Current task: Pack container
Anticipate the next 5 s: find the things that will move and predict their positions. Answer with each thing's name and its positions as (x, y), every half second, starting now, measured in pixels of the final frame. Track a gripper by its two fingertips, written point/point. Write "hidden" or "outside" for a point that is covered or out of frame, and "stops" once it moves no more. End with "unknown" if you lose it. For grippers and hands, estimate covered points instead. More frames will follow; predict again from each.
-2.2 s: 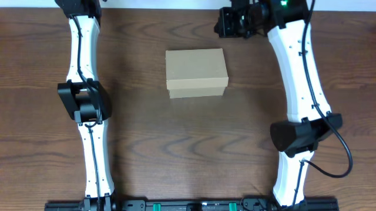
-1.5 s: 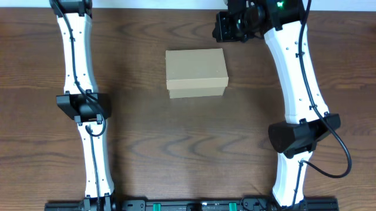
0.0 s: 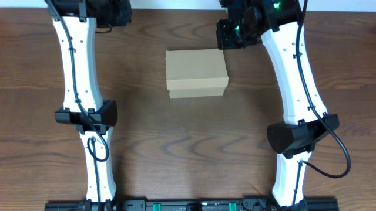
robot's left gripper: (127, 18)/(128, 18) (172, 42)/(172, 42) (167, 69)/(168, 69) (166, 82)/(166, 82) (165, 82)/(165, 82) (109, 27)/(115, 27) (31, 13)/(73, 5) (28, 15)/(72, 7) stops
robot's right gripper: (220, 42)/(220, 42) (219, 55)/(219, 55) (220, 59)/(220, 59) (220, 73)/(220, 73) (218, 70)/(218, 70) (253, 20)/(253, 20) outside outside outside outside outside

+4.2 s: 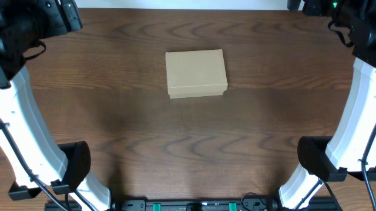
robot's left gripper: (28, 15)/(72, 7) (28, 15)/(72, 7) (28, 15)/(72, 7) (29, 15)/(72, 7) (29, 15)/(72, 7) (29, 15)/(72, 7) (29, 15)/(72, 7) (29, 15)/(72, 7) (29, 15)/(72, 7) (29, 17)/(72, 9) (18, 60)/(66, 51)
robot's right gripper: outside outside outside (299, 40)/(343, 41) (282, 101)/(320, 99) (273, 119)/(307, 117) (266, 116)/(297, 115) (263, 118)/(293, 117) stops

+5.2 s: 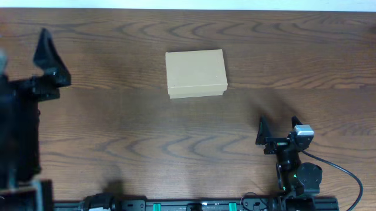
robot's left gripper: outside/(39, 28) (19, 100)/(66, 91) (47, 111)/(86, 104) (58, 114)/(94, 108) (66, 116)/(100, 110) (77, 123)/(107, 117) stops

